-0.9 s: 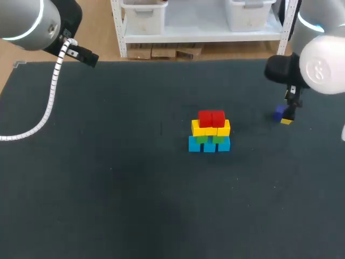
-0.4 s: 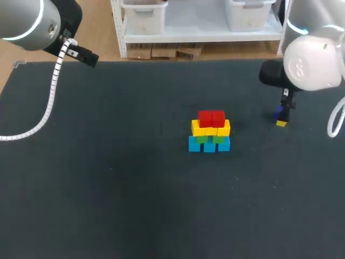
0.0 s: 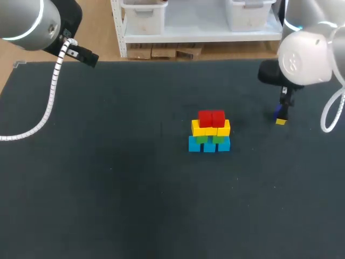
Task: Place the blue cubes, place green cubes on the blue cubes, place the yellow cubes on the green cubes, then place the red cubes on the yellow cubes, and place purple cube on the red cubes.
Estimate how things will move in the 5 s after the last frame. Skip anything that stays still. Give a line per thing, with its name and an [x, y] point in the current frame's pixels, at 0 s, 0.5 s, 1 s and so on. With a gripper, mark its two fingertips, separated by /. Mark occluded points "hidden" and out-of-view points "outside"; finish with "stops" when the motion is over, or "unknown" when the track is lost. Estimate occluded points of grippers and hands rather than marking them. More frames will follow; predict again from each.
purple cube: [280, 113] [280, 113] [277, 91] [256, 83] [237, 89] [224, 107] [217, 111] [215, 112] stops
robot's right gripper: [281, 123]/[284, 104] [282, 115]/[283, 109] [279, 93]/[280, 86] [262, 74]/[260, 65] [240, 92]/[236, 83] [227, 110]/[225, 101] [221, 112]/[219, 103] [217, 113]/[214, 105] [217, 114]/[214, 106] [217, 114]/[214, 106] [217, 117]/[213, 102]

